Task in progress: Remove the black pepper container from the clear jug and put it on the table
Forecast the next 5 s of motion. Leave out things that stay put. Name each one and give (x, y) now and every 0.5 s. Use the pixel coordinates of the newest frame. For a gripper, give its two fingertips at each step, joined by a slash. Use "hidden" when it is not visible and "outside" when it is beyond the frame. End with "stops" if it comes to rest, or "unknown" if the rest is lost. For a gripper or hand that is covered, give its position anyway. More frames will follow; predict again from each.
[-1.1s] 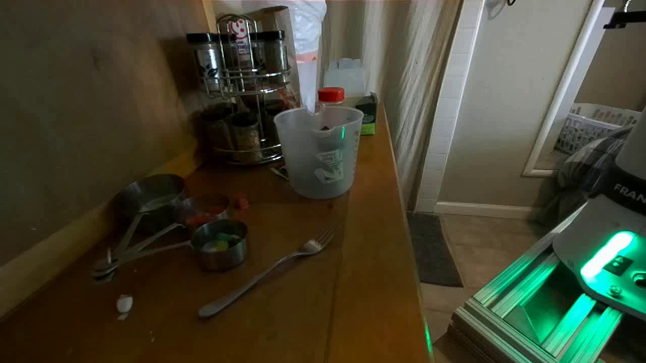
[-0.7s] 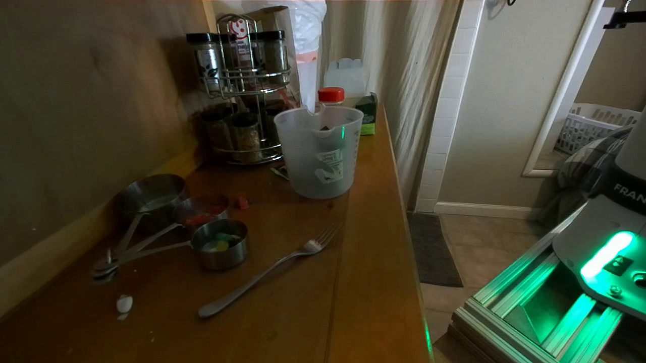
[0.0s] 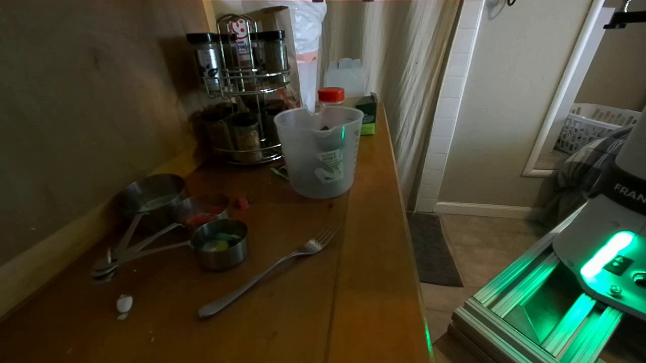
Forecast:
gripper: (366, 1)/(320, 2) (358, 68)/(306, 65) (361, 89)/(311, 91) (344, 105)/(301, 108) (341, 112)/(299, 115) (346, 130)/(306, 135) (346, 137)/(310, 142) (343, 134)/(302, 140) (349, 137)/(310, 147) (357, 139)/(324, 152) (345, 141)/(321, 150)

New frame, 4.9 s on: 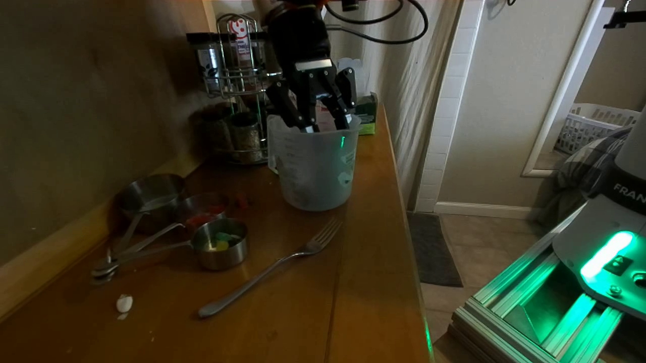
black pepper container: (325, 163) (316, 157) (293, 134) (270, 110) (247, 89) (225, 88) (226, 78) (223, 91) (234, 115) (269, 132) (260, 154)
clear plastic measuring jug: (314, 161) (298, 160) (296, 160) (296, 160) (296, 159) (296, 160) (294, 161) (294, 161) (294, 161) (322, 163) (319, 164)
gripper: (347, 142)/(324, 151) (329, 127)/(304, 137) (331, 91)/(308, 102) (305, 53)/(283, 64) (253, 56)/(231, 69) (224, 55)/(205, 72) (217, 44)/(204, 58) (225, 68)/(219, 76) (234, 89)/(229, 96) (269, 103)/(264, 113) (258, 126)/(252, 139)

